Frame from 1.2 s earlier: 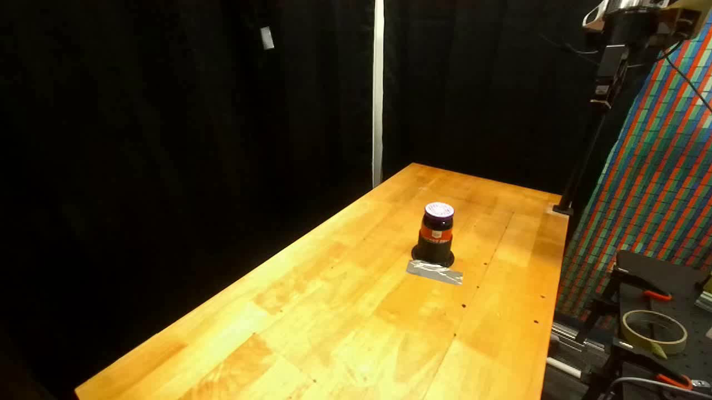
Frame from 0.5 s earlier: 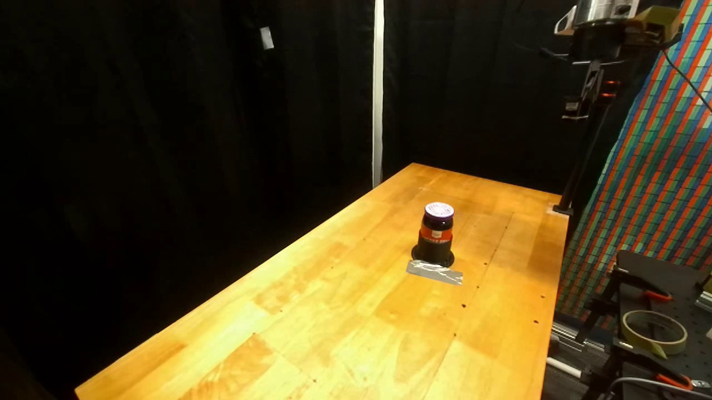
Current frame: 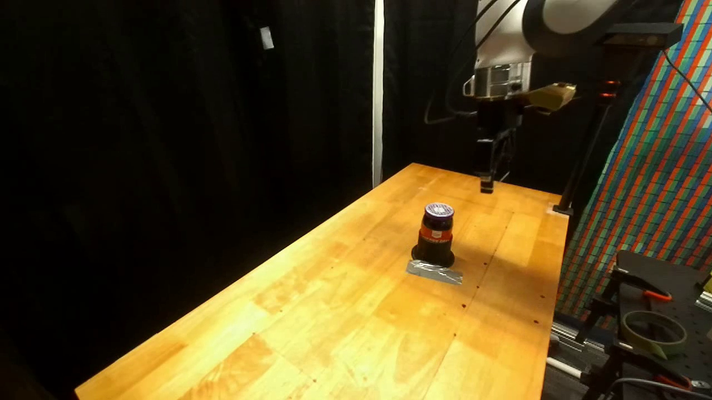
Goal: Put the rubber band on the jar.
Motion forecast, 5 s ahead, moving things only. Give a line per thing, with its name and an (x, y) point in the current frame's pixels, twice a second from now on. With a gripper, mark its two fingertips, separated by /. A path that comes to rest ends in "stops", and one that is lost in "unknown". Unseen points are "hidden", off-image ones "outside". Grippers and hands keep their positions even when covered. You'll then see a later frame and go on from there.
thin tan rubber band: (487, 188) (467, 197) (447, 206) (443, 209) (450, 213) (446, 223) (447, 222) stops
gripper: (503, 177)/(489, 191) (452, 198)/(435, 214) (434, 202)/(418, 220) (458, 203)/(446, 222) (461, 205)/(450, 223) (456, 222)/(447, 235) (472, 223)/(470, 227) (465, 221)/(465, 221) (472, 217)/(471, 217) (451, 217)/(451, 217) (453, 218)/(453, 218)

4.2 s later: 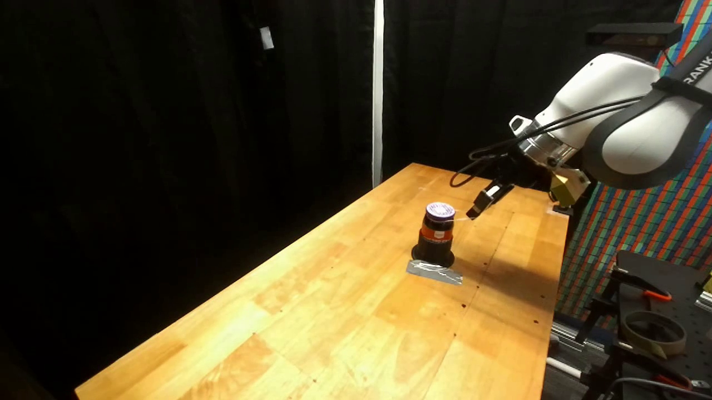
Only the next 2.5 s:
gripper: (470, 217)/(469, 217) (446, 216)/(446, 216) (458, 218)/(458, 218) (459, 203)/(459, 203) (468, 210)/(464, 213) (505, 230)/(496, 249)

